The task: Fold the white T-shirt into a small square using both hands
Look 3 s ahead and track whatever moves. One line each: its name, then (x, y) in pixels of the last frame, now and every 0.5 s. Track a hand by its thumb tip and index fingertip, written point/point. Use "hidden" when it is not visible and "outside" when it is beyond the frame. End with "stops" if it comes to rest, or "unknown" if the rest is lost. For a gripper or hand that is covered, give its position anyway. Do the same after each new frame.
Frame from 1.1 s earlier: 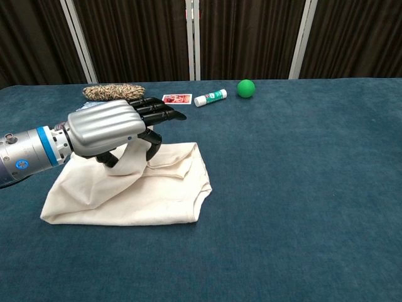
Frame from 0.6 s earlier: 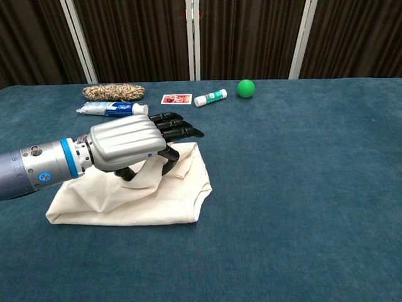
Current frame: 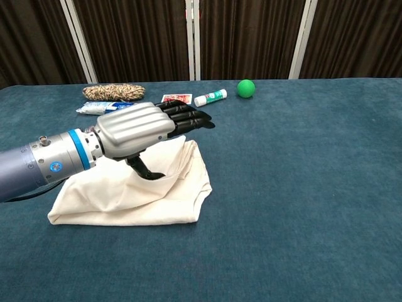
silver and black robot hand: (165, 176)/(214, 126) (165, 126)/(203, 43) (124, 155)/(161, 89) (144, 181)/(179, 117) (155, 196)/(197, 128) (162, 213)/(205, 148) (160, 204)/(201, 134)

